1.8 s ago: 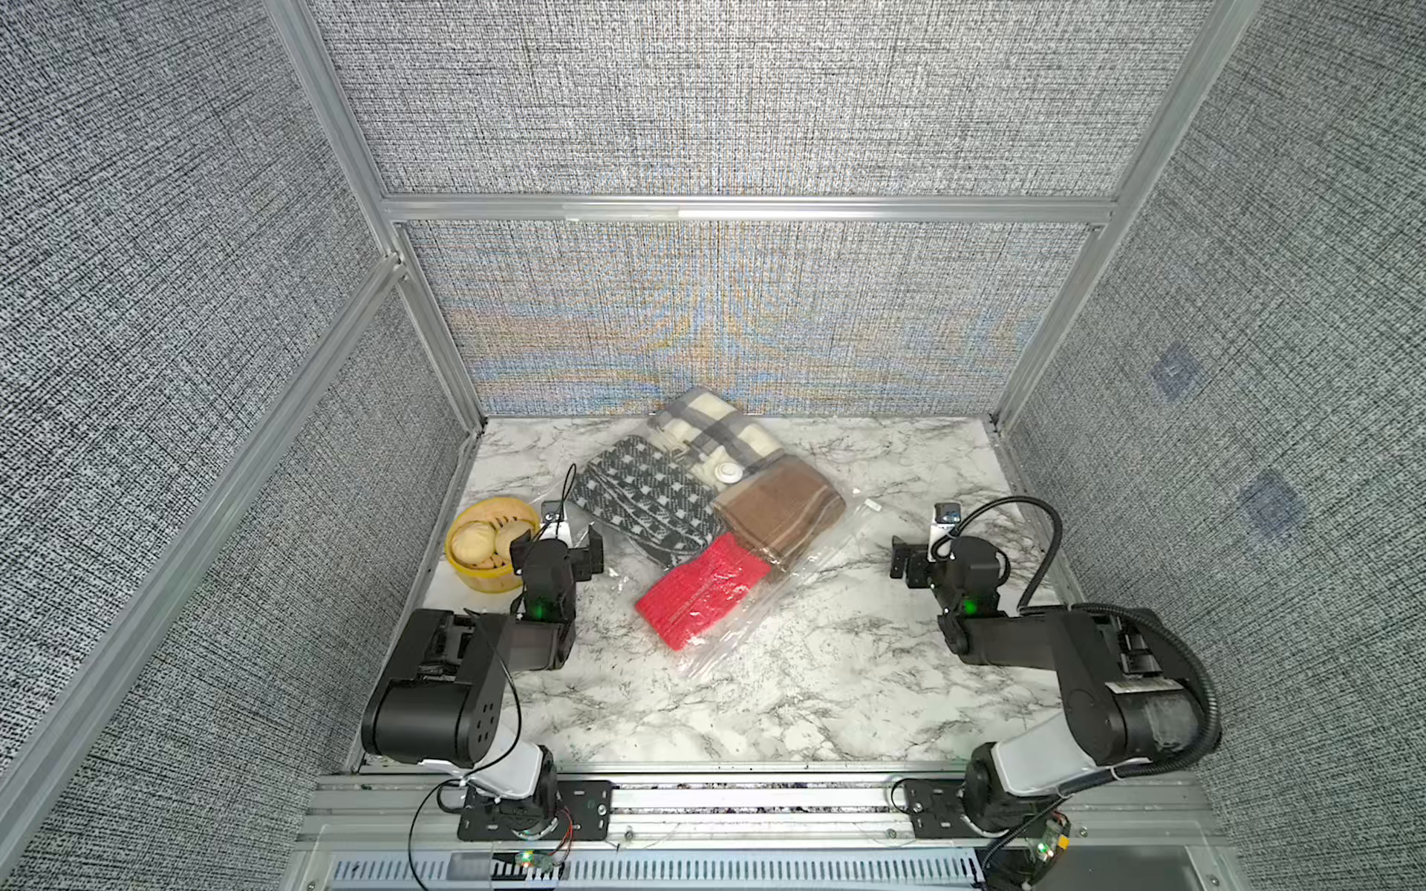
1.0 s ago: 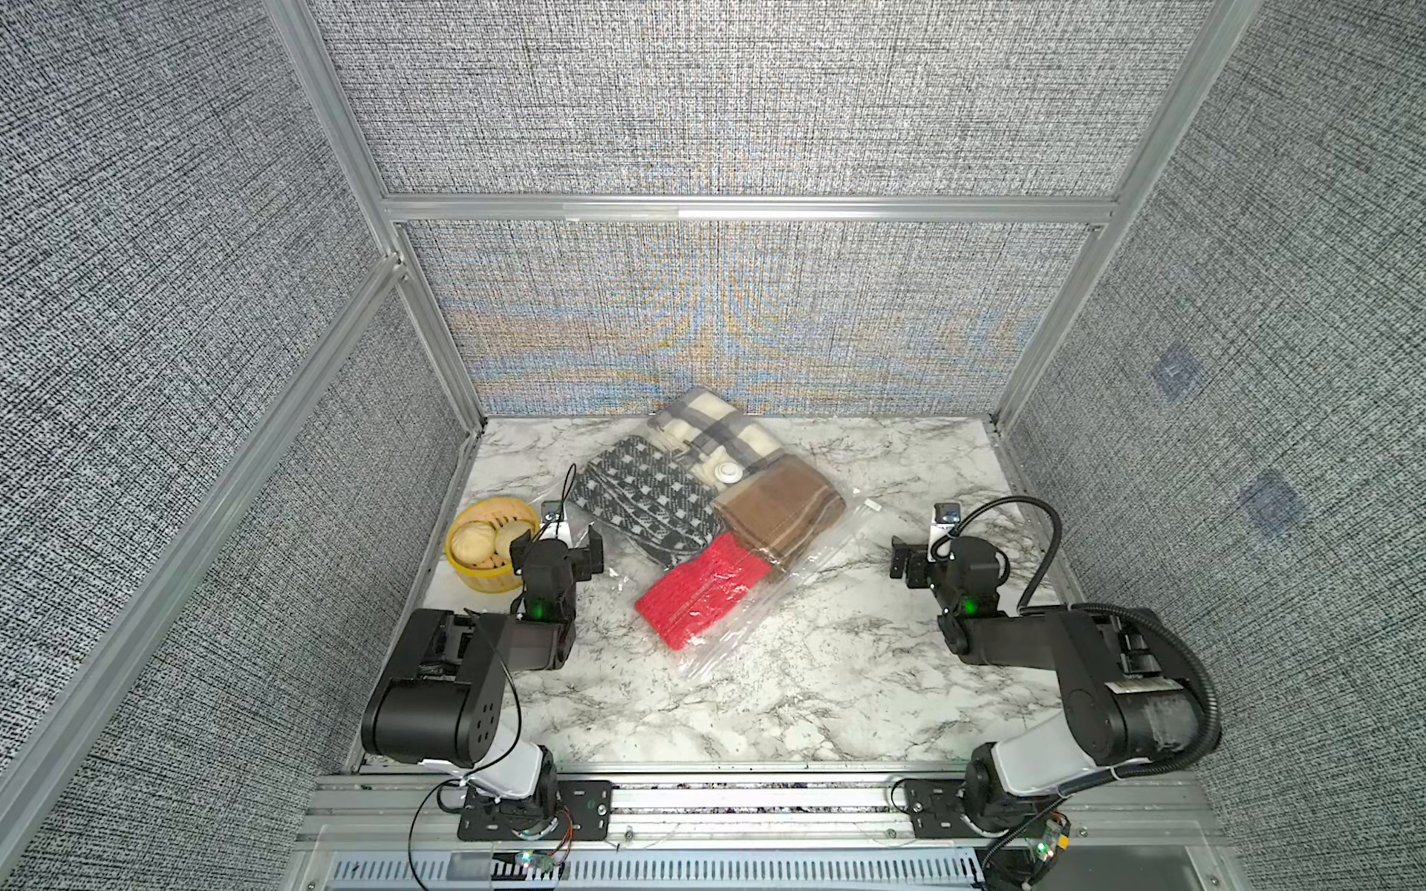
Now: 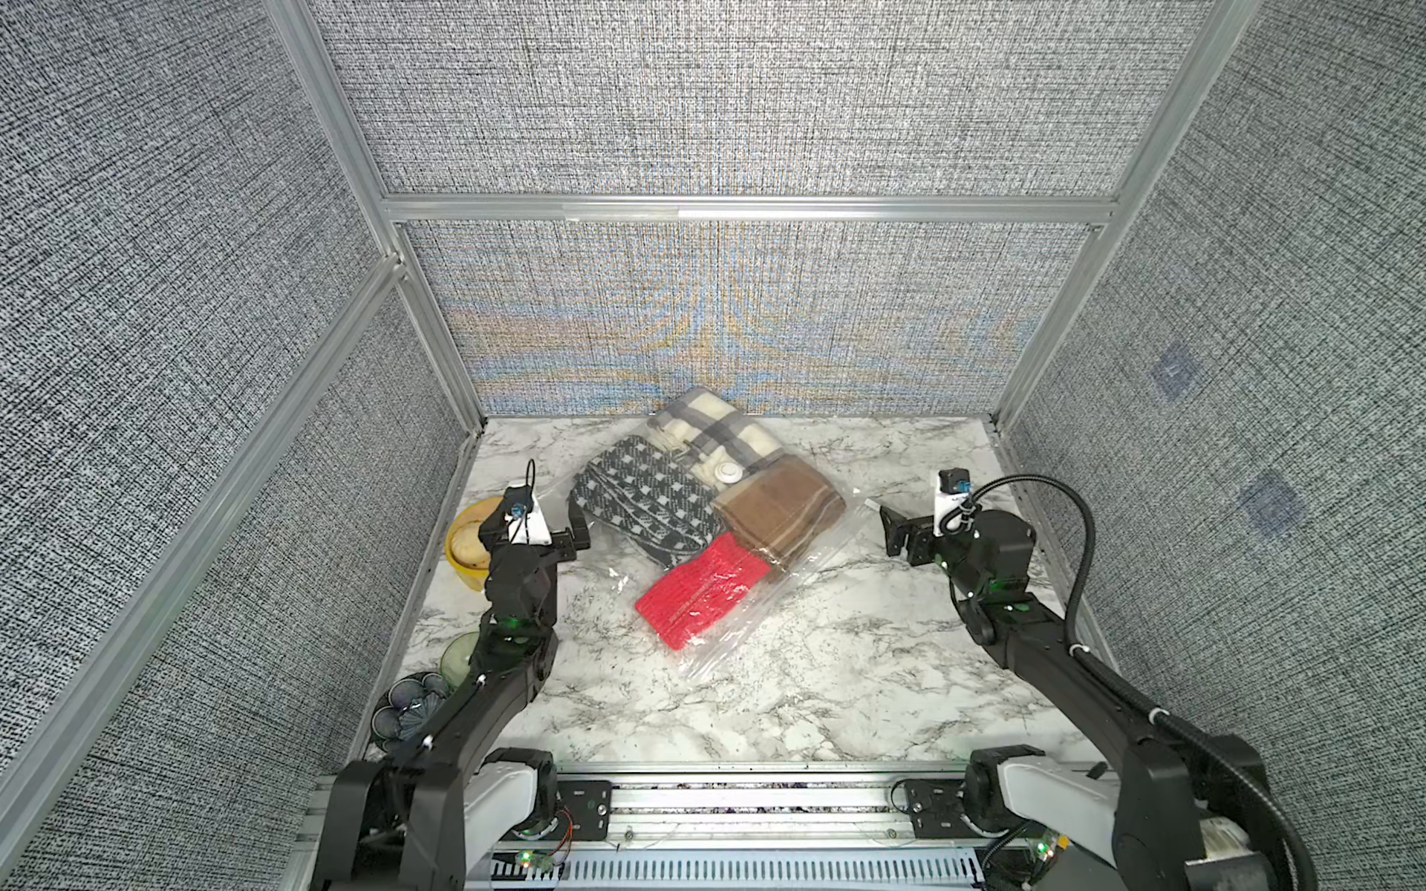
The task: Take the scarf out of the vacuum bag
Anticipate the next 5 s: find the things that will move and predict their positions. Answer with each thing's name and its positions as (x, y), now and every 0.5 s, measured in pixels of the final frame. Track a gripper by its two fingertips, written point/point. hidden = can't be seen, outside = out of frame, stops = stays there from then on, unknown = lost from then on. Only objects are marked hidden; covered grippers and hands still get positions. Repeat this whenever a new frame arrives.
robot's left gripper: (508, 503)/(570, 496) (554, 485)/(602, 485) (641, 445)/(682, 439) (722, 535)/(765, 539) (731, 574)/(772, 598) (737, 577)/(774, 609) (740, 584)/(750, 592) (747, 576)/(747, 576) stops
robot's right gripper: (883, 508)/(936, 499) (883, 511)/(912, 525) (878, 514)/(900, 526) (871, 521)/(890, 533) (880, 518)/(901, 535) (893, 519)/(916, 536) (892, 519)/(916, 537) (837, 543)/(860, 553) (799, 575)/(822, 583) (782, 551)/(806, 561) (773, 527)/(802, 544)

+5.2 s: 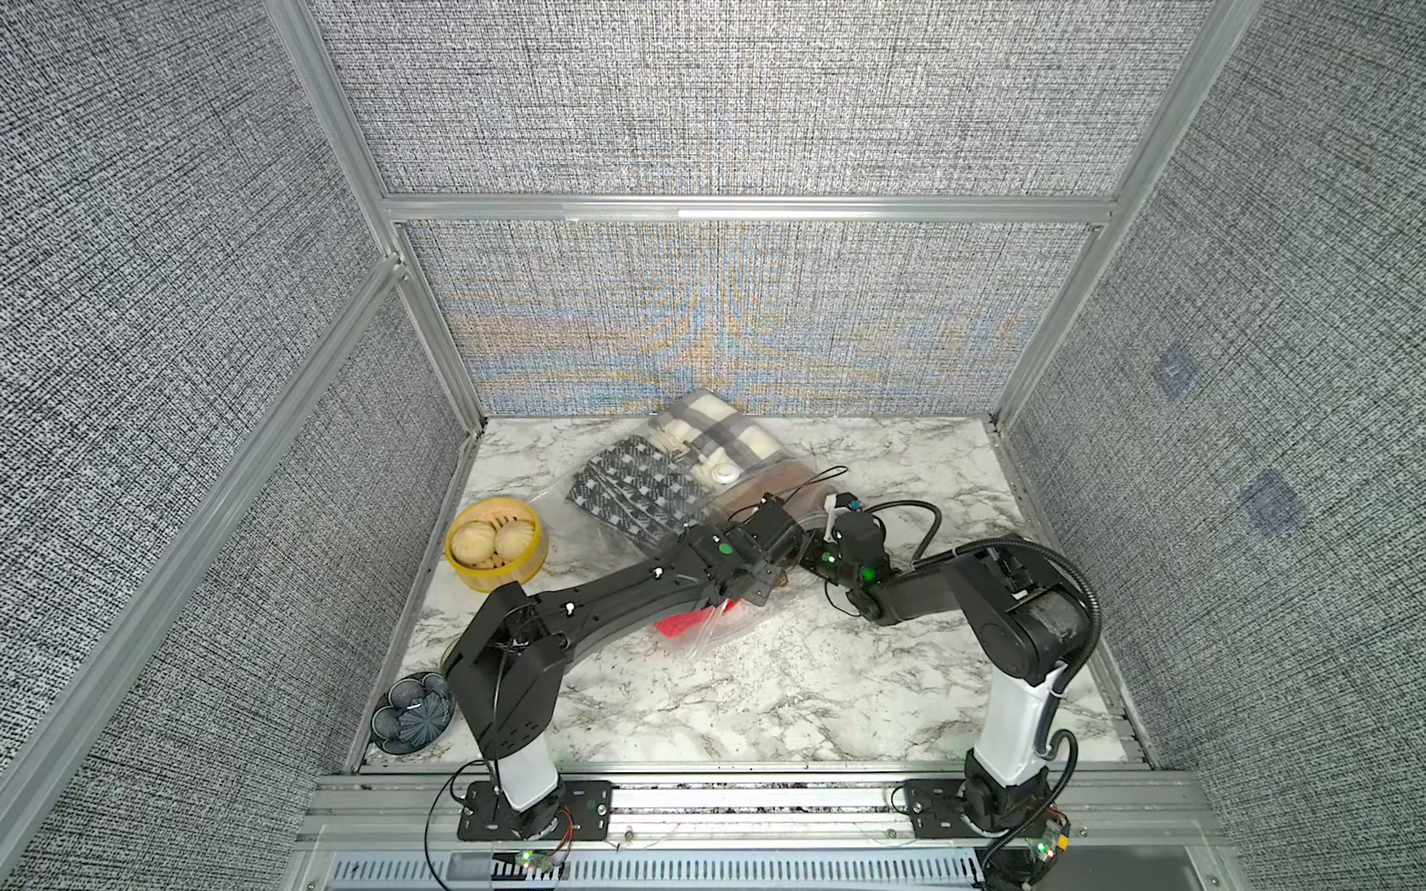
brown fringed scarf: (771, 510) (791, 542) (801, 555) (807, 563) (811, 567) (812, 567) (816, 569) (829, 578) (836, 590) (838, 590) (851, 586)
robot's right gripper: (777, 532)/(798, 544) (799, 548)/(800, 548) (812, 574)/(826, 579) (833, 560)/(864, 574) (829, 544)/(860, 559) (837, 542)/(870, 559) (835, 535)/(852, 543) (860, 572)/(863, 573) (873, 565)/(911, 581) (853, 564)/(881, 576) (894, 566)/(898, 568)

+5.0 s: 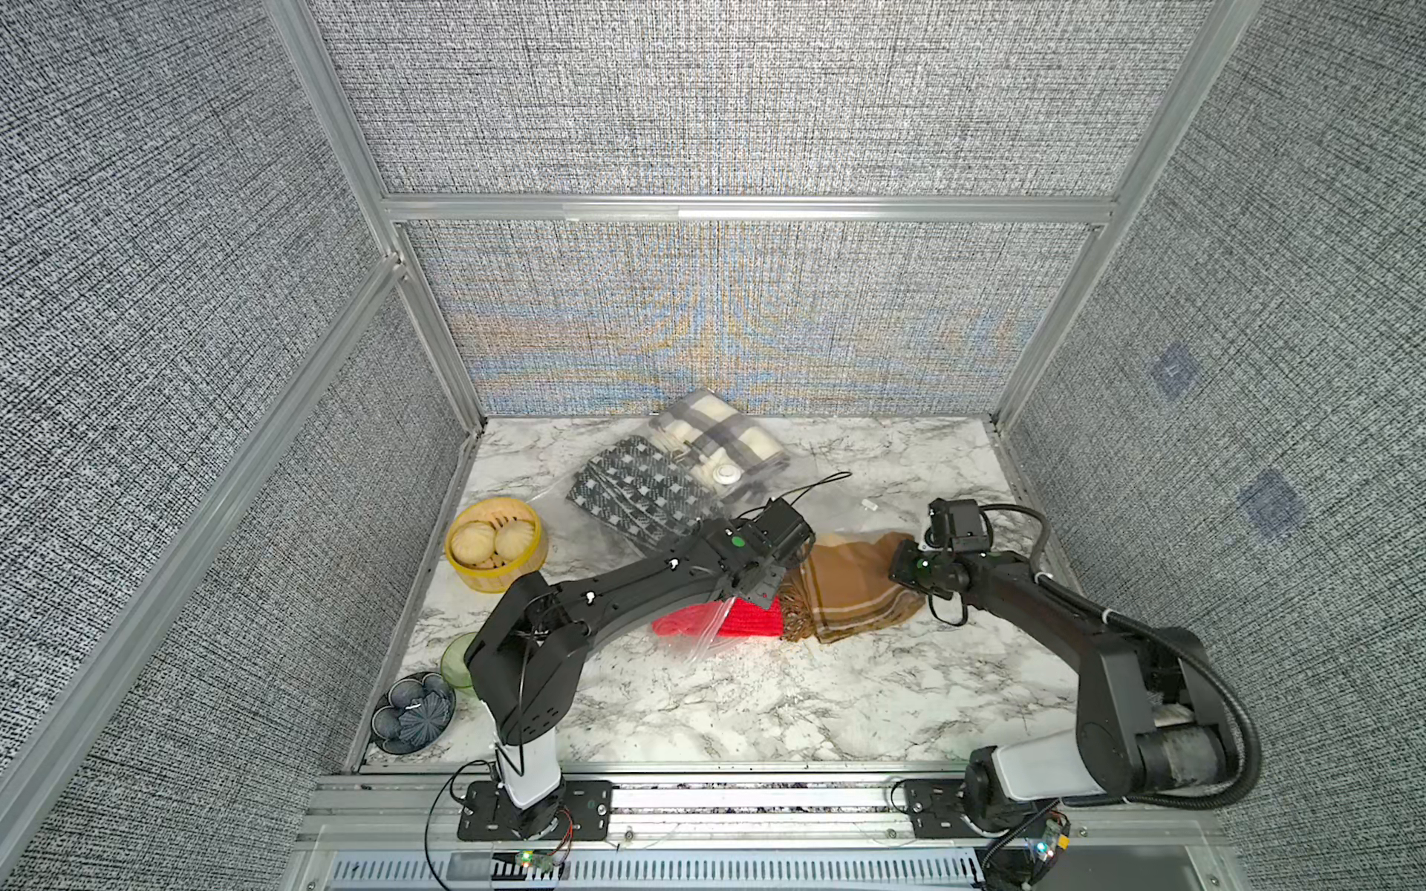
brown fringed scarf: (851, 586) (900, 572) (920, 559) (920, 559) (920, 559) (919, 553) (914, 528) (893, 483) (876, 454) stops
robot's right gripper: (894, 566)/(898, 568) (950, 565)/(955, 568) (972, 536)/(1002, 555) (943, 550)/(980, 587) (912, 574)/(936, 614) (919, 576)/(928, 598) (915, 555)/(916, 559) (896, 510)/(898, 515) (868, 468)/(878, 488) (889, 466)/(902, 487) (883, 467)/(901, 489)

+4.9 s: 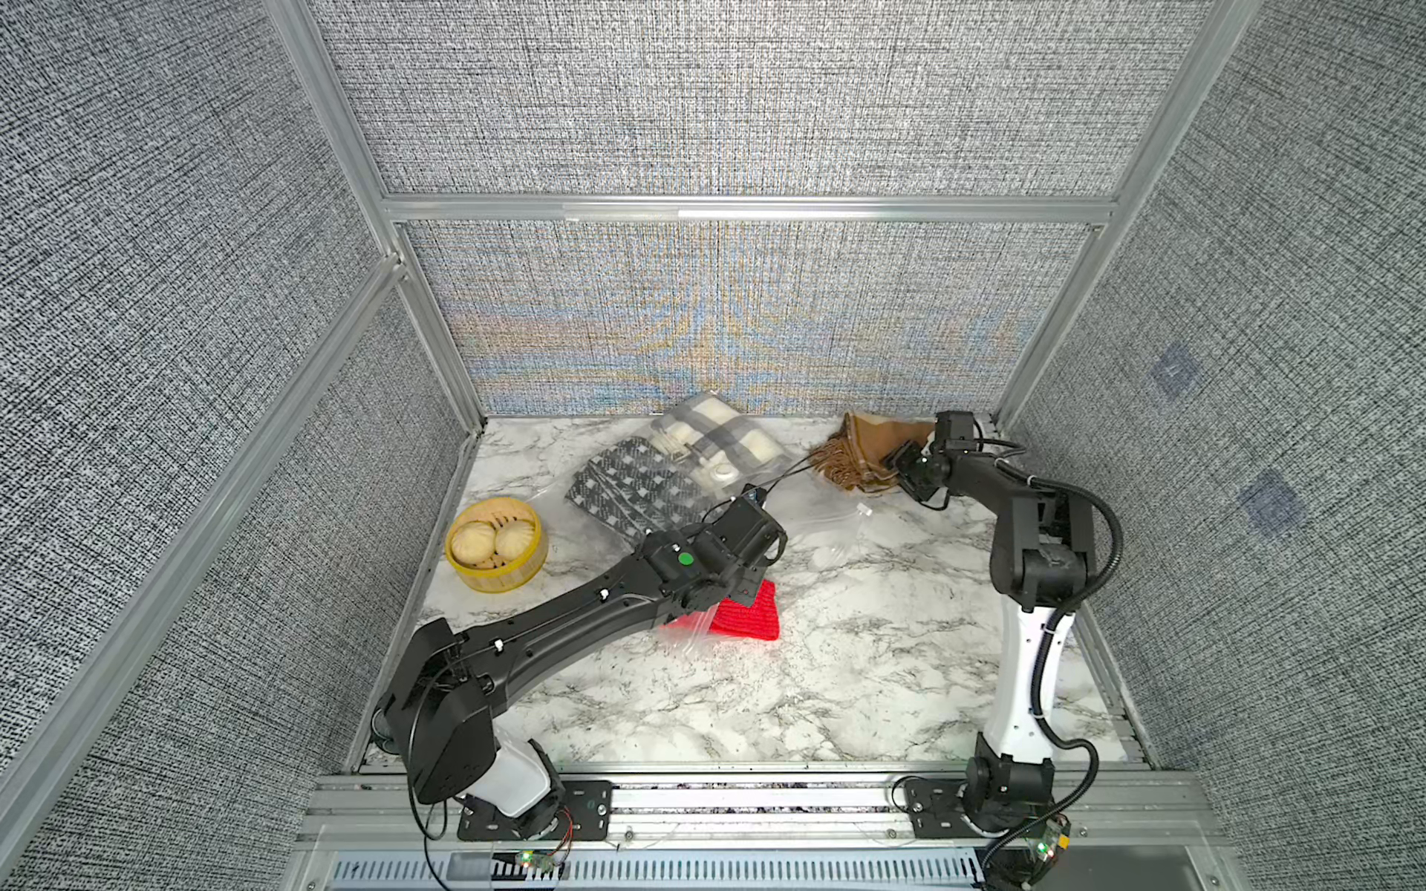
robot's left gripper: (737, 561)/(740, 562) (733, 560)/(736, 561) (733, 557)/(737, 559) (743, 563)/(747, 564) (719, 581)/(764, 606) (725, 585)/(770, 620) (737, 581)/(741, 584) stops
robot's right gripper: (882, 461)/(900, 482) (889, 451)/(916, 487) (894, 483)/(922, 517) (892, 533)/(918, 560) (852, 560)/(883, 574) (850, 587)/(880, 601) (838, 606)/(870, 615) (783, 633)/(821, 632) (737, 608)/(767, 610) (727, 608)/(736, 609) (760, 608)/(763, 608)

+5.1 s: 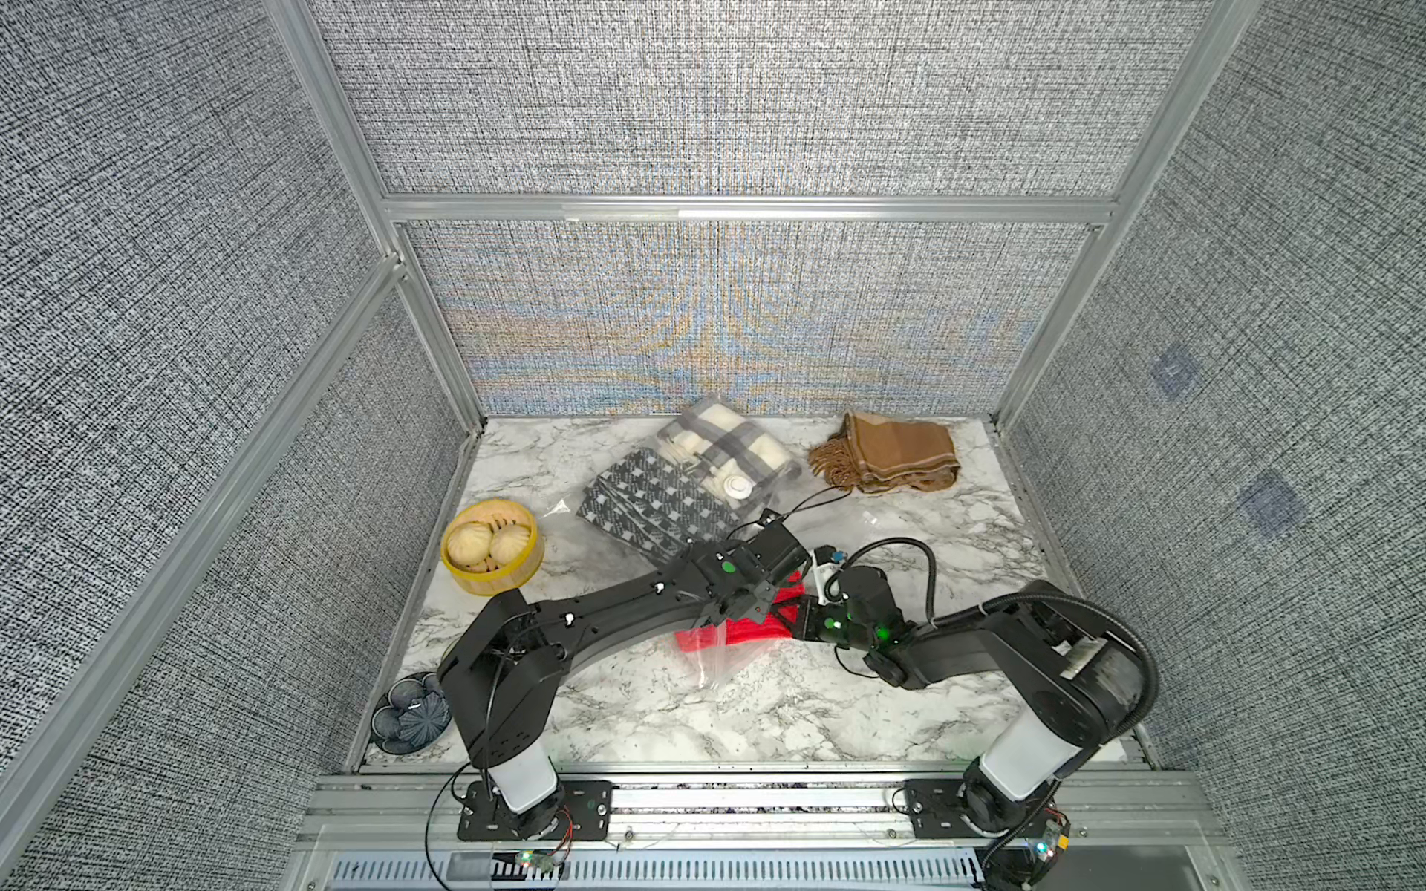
red knit scarf: (738, 615) (728, 620) (719, 621) (710, 620) (708, 620) (716, 623) (725, 625) (720, 626) (734, 631) stops

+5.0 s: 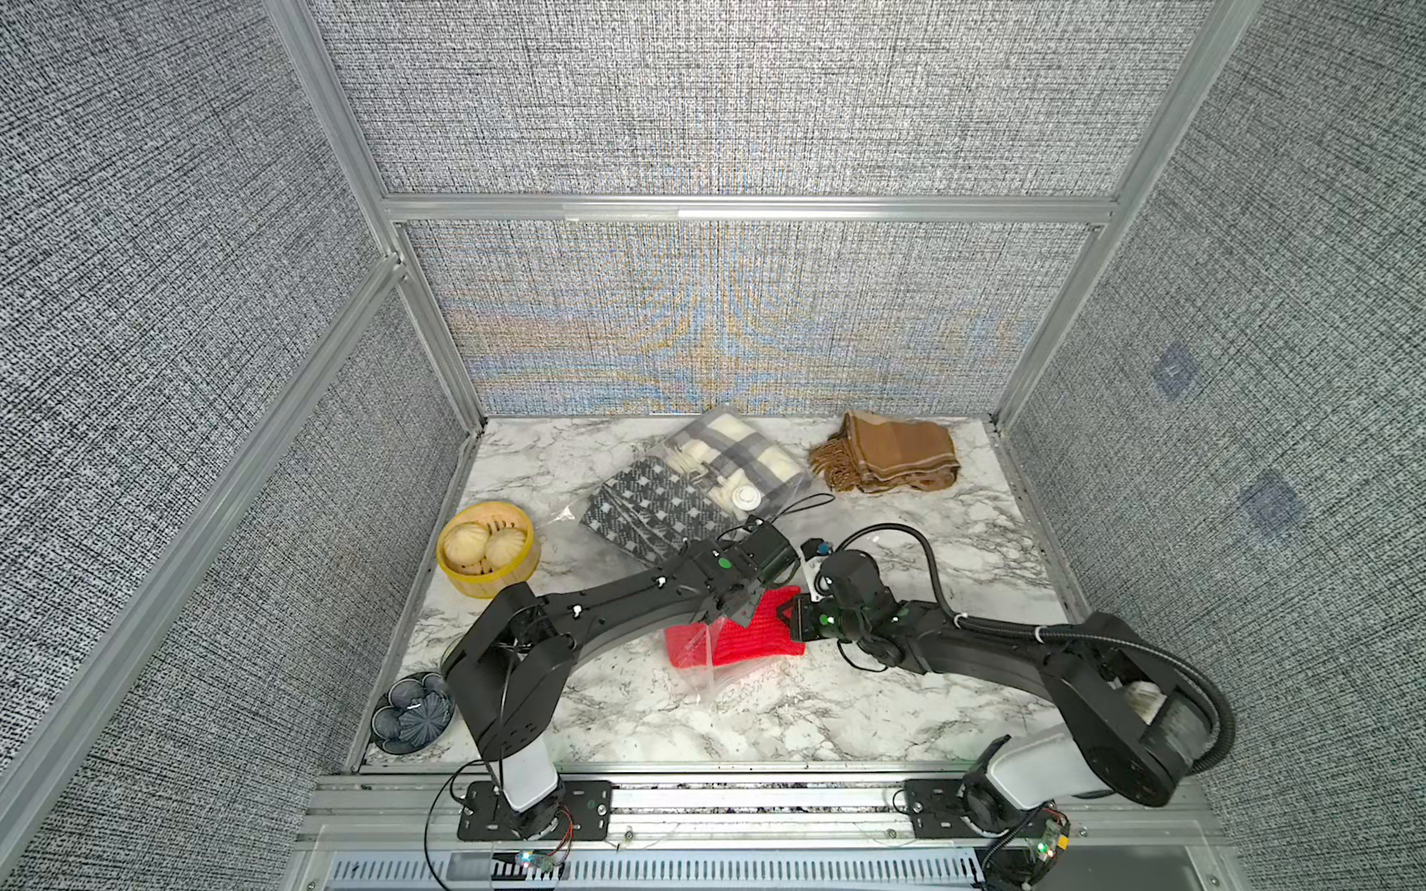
red knit scarf: (733, 628) (760, 633) (756, 633) (787, 625) (769, 628) (735, 634) stops
robot's left gripper: (723, 588)/(724, 589) (722, 590)/(723, 590) (722, 591)/(722, 592) (717, 600)/(717, 600) (703, 594)/(704, 594) (697, 607)/(698, 607) (694, 590)/(695, 591) stops
robot's right gripper: (778, 612)/(781, 612) (808, 616)/(827, 616) (802, 624)/(808, 623) (843, 610)/(845, 610) (780, 609)/(783, 609) (761, 599)/(774, 599) (771, 624)/(792, 624) (798, 629)/(828, 629) (779, 622)/(787, 622) (778, 627)/(795, 627) (771, 625)/(778, 624)

